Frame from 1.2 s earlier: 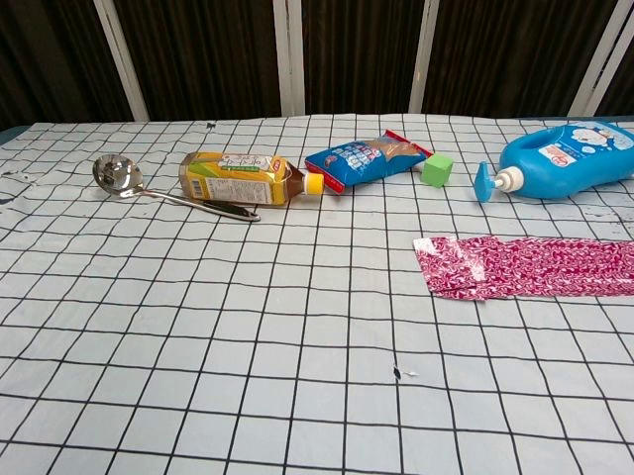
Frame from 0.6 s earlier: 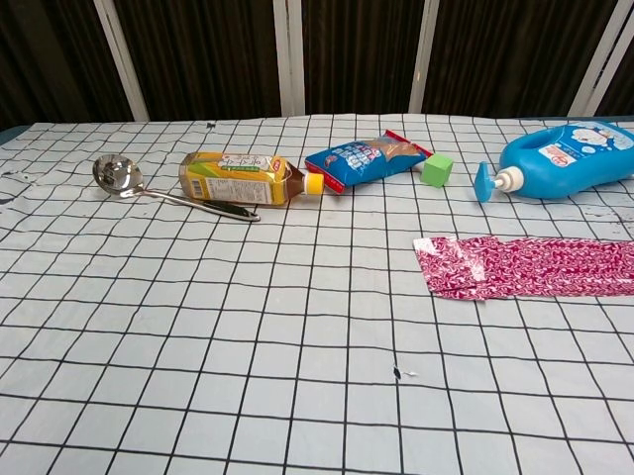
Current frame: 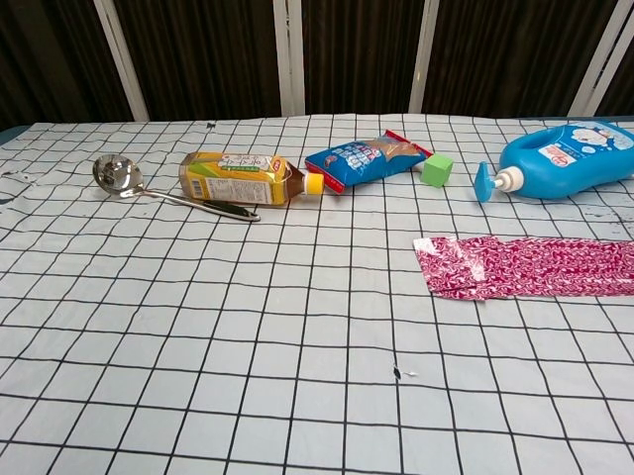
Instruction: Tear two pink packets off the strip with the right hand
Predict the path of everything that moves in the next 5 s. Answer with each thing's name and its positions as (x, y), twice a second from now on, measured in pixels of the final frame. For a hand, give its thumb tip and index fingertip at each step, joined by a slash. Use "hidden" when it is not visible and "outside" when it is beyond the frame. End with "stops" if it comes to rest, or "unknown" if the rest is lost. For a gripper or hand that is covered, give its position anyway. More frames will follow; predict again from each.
pink patterned packet: (443, 263) (443, 263) (443, 263) (443, 263) (441, 265) (424, 267) (384, 271) (365, 273) stops
right robot hand: outside (619, 177)/(592, 143) (548, 238)/(481, 209) (514, 271)/(457, 248) (503, 288)/(451, 272) (482, 293)/(431, 276) (438, 299)/(390, 281) (432, 279)/(386, 262) (469, 266)/(422, 251) (495, 275)/(447, 261) (502, 285)/(452, 271)

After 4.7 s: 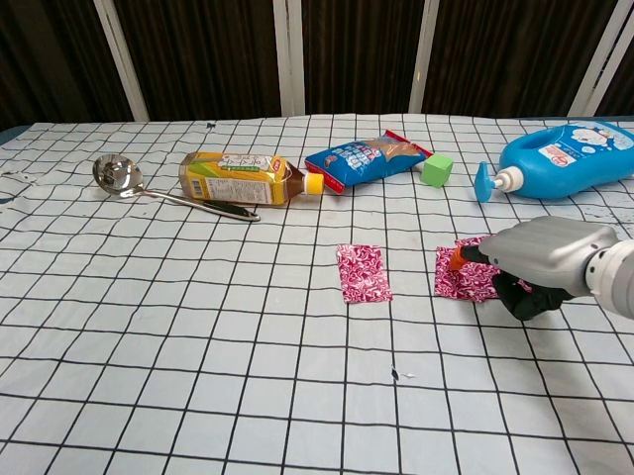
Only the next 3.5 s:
pink patterned packet: (459, 274) (461, 280) (449, 299) (452, 333) (463, 356) stops
right robot hand: (499, 280)/(452, 266) (503, 289)/(453, 274) (497, 310)/(444, 292) (514, 344)/(450, 324) (522, 358)/(456, 339) (519, 259)/(455, 234) outside outside

